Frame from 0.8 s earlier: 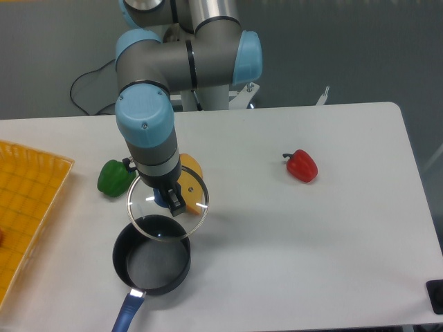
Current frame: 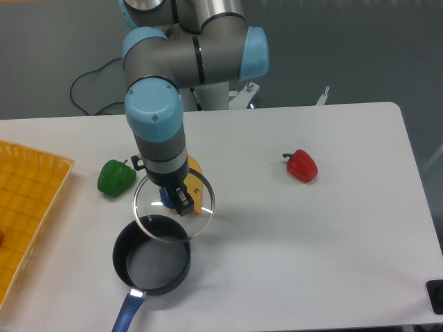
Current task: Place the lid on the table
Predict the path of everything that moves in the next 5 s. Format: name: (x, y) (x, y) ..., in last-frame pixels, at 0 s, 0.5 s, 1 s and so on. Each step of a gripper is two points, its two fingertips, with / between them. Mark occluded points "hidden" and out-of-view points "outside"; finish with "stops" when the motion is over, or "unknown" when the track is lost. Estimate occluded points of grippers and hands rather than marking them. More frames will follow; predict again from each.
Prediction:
glass lid with blue knob: (174, 205) (205, 204) (227, 212) (247, 220) (254, 224) (256, 230) (255, 234) (255, 235) stops
gripper: (180, 208)/(168, 188) (214, 206)/(200, 188) (238, 209)/(223, 192) (258, 222)/(242, 205) (265, 227)/(248, 211) (265, 233)/(250, 217) (265, 236)/(250, 220) (264, 239)/(249, 222) (264, 239)/(249, 222) (266, 239)/(250, 222) (268, 240)/(248, 219)

